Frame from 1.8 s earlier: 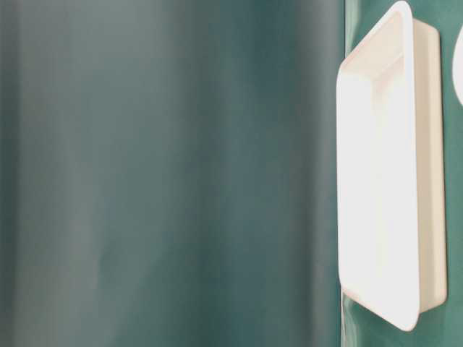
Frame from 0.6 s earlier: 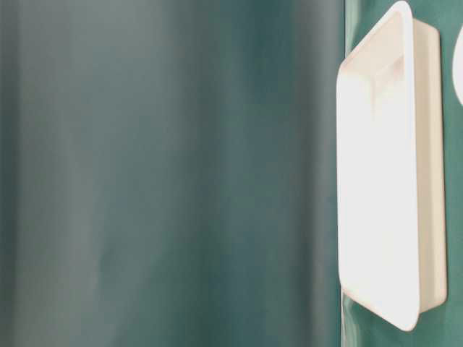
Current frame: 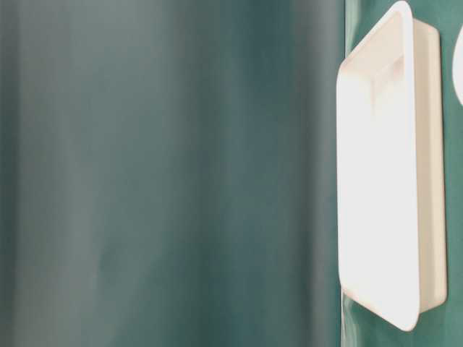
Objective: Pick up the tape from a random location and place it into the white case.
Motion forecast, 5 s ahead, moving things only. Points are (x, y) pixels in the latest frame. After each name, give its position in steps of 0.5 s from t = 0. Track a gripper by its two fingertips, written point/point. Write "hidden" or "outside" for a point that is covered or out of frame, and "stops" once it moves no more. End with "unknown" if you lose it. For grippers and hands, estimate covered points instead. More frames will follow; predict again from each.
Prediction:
robot's left gripper: outside outside (110, 343)/outside (106, 299)/outside (162, 304)/outside (229, 317)/outside (238, 332)/outside (247, 337)/outside outside outside outside

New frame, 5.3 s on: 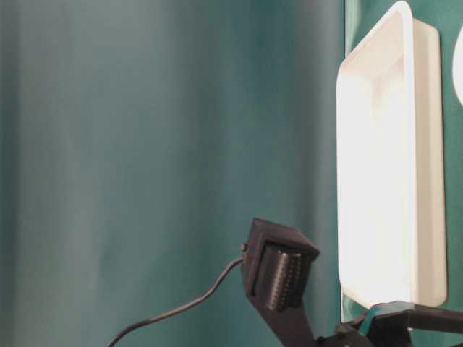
blue tape roll: hidden hidden hidden hidden (441, 333) (323, 333) (206, 334) (128, 335) (119, 336) (123, 327) (134, 322)
robot's left gripper: outside outside outside outside outside outside outside outside outside (118, 346)/outside (137, 315)/(132, 318)

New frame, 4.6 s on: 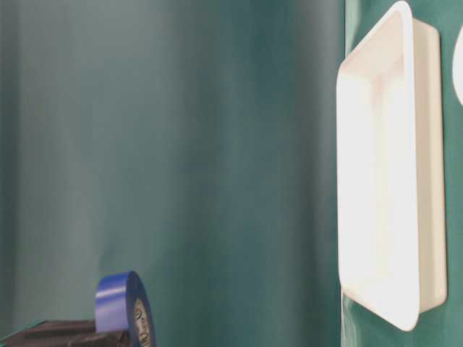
blue tape roll: (125, 325) (137, 321) (148, 318) (160, 299) (168, 222) (167, 181) (177, 175) (230, 184) (311, 194) (360, 191) (389, 190)
robot's left gripper: (123, 336)/(115, 346) (140, 318)/(136, 319) (144, 322)/(139, 323) (162, 298)/(158, 297) (163, 200)/(161, 197) (161, 161)/(159, 157) (165, 164)/(164, 160) (216, 173)/(217, 168) (317, 186)/(322, 182) (365, 185)/(372, 180) (355, 191)/(384, 171)

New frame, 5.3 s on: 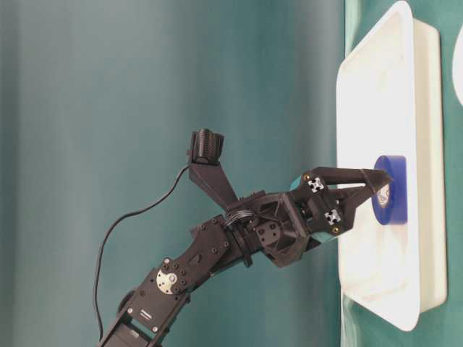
robot's left gripper: (355, 192)/(383, 172) (271, 198)/(284, 180) (168, 207)/(163, 192) (162, 212)/(155, 198) (155, 192)/(141, 198) (155, 211)/(140, 227) (122, 313)/outside outside outside outside outside

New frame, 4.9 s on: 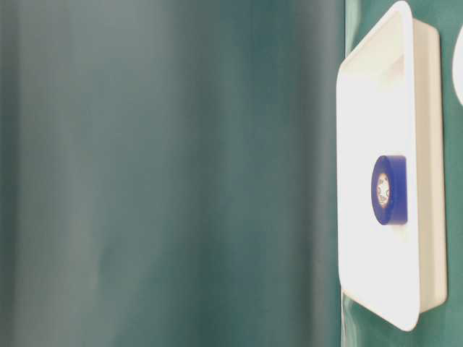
robot's right gripper: outside outside outside outside/(214, 87) (225, 205)/(214, 242) (234, 243)/(220, 268) (326, 212)/(287, 238) (389, 187)/(331, 209) (392, 176)/(332, 199) (392, 176)/(332, 199) outside/(440, 201)

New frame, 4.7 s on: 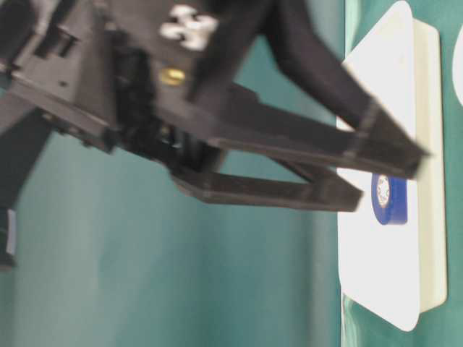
robot's right gripper: (436, 179)/(360, 202) outside outside outside outside outside outside outside outside (357, 147)/(335, 157) (247, 127)/(241, 138)

